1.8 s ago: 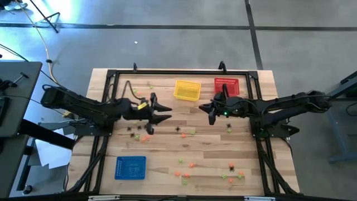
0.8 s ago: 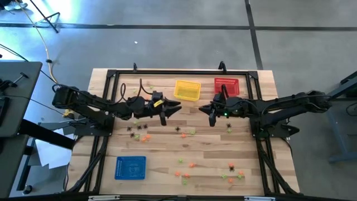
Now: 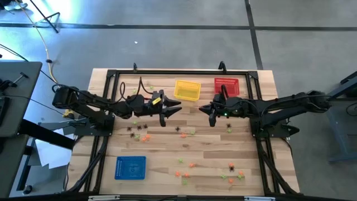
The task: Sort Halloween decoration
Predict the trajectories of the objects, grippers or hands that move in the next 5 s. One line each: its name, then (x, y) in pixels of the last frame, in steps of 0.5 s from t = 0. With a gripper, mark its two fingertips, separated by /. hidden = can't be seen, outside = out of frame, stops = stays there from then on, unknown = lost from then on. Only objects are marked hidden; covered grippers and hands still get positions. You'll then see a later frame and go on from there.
robot's left gripper: (182, 103)/(182, 107) (181, 101)/(182, 106) (181, 101)/(182, 105) (181, 102)/(182, 106) (181, 102)/(182, 106) (181, 102)/(182, 106) (181, 103)/(182, 107) (183, 106)/(183, 110) (193, 106)/(193, 111) (200, 105)/(201, 110) (200, 105)/(201, 110)

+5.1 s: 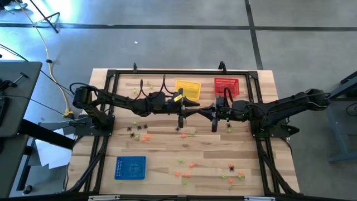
orange toy spider: (198, 110) (199, 109) (199, 109) (200, 107) hidden hidden hidden hidden hidden hidden (127, 165)
robot's left gripper: (200, 105)/(201, 110) (200, 108)/(200, 108) (200, 108)/(200, 108) (200, 107)/(200, 107) (193, 106)/(193, 106) (160, 145)/(160, 145) (135, 159)/(135, 159) (135, 164)/(135, 164) (132, 166)/(133, 167) (146, 163)/(146, 166) (167, 133)/(168, 136)
robot's right gripper: (197, 111)/(197, 111) (197, 111)/(197, 111) (196, 113)/(197, 109) (198, 111)/(199, 107) (203, 114)/(205, 110) (204, 114)/(206, 111) (205, 115)/(208, 112) (206, 115)/(208, 112) (206, 115)/(209, 112) (208, 115)/(210, 112) (221, 121)/(225, 119)

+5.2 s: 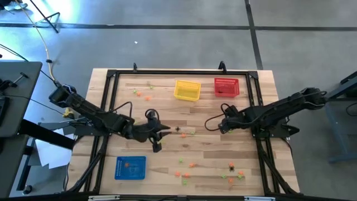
robot's right gripper: (225, 123)/(229, 121) (227, 126)/(231, 124) (227, 126)/(230, 124) (228, 124)/(228, 124) (225, 118)/(225, 118) (223, 115)/(223, 115) (215, 118)/(219, 116) (214, 123)/(219, 120) (216, 122)/(219, 120) (217, 117)/(217, 117) (219, 96)/(219, 96)

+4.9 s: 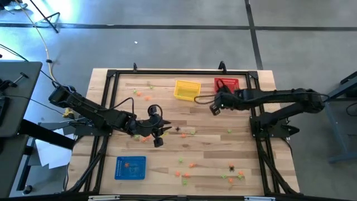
black toy spider: (177, 129) (177, 129) (177, 129) (177, 129) (177, 129) (177, 129) hidden hidden hidden (190, 122) (195, 113)
robot's left gripper: (171, 123)/(172, 126) (172, 117)/(173, 120) (172, 111)/(173, 114) (172, 109)/(173, 112) (171, 112)/(172, 115) (173, 118)/(173, 121) (179, 127)/(179, 130) (177, 126)/(177, 129) (176, 126)/(176, 126) (183, 124)/(183, 124) (195, 112)/(195, 112)
robot's right gripper: (218, 99)/(218, 99) (228, 86)/(228, 86) (229, 84)/(229, 84) (224, 88)/(226, 86) (219, 91)/(223, 89) (208, 115)/(210, 113) (210, 132)/(212, 129) (211, 134)/(213, 131) (211, 133)/(213, 130) (212, 133)/(215, 130) (217, 135)/(219, 132)

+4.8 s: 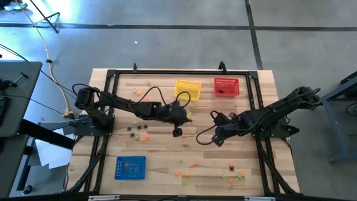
black toy spider: (191, 121) (202, 100) (209, 92) (215, 85) (218, 84) (218, 86) (218, 89) stops
robot's left gripper: (190, 120)/(190, 120) (200, 99)/(200, 99) (218, 90)/(218, 90) (218, 82)/(218, 82) (218, 85)/(218, 85) (220, 85)/(220, 85) (221, 88)/(222, 91) (205, 103)/(205, 106) (183, 127)/(183, 130) (167, 137)/(167, 141) (159, 140)/(159, 144)
robot's right gripper: (216, 132)/(218, 129) (219, 139)/(221, 136) (219, 139)/(221, 136) (219, 138)/(221, 136) (219, 138)/(221, 135) (218, 138)/(221, 135) (218, 138)/(221, 135) (219, 139)/(221, 136) (231, 132)/(235, 130) stops

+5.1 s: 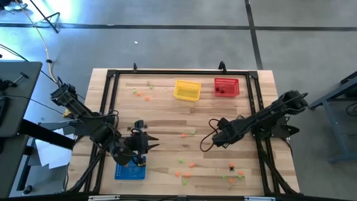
robot's left gripper: (159, 140)/(159, 144) (159, 140)/(159, 144) (160, 136)/(161, 139) (161, 135)/(161, 138) (160, 135)/(160, 139) (159, 136)/(160, 139) (159, 136)/(160, 139) (159, 136)/(160, 139) (159, 136)/(160, 139) (159, 133)/(160, 136) (156, 125)/(157, 128)
robot's right gripper: (229, 133)/(233, 129) (233, 134)/(236, 131) (229, 133)/(232, 130) (226, 130)/(230, 127) (227, 132)/(230, 129) (228, 131)/(231, 128) (231, 136)/(234, 132) (231, 135)/(233, 133) (228, 132)/(229, 132) (201, 114)/(201, 114) (192, 94)/(192, 94)

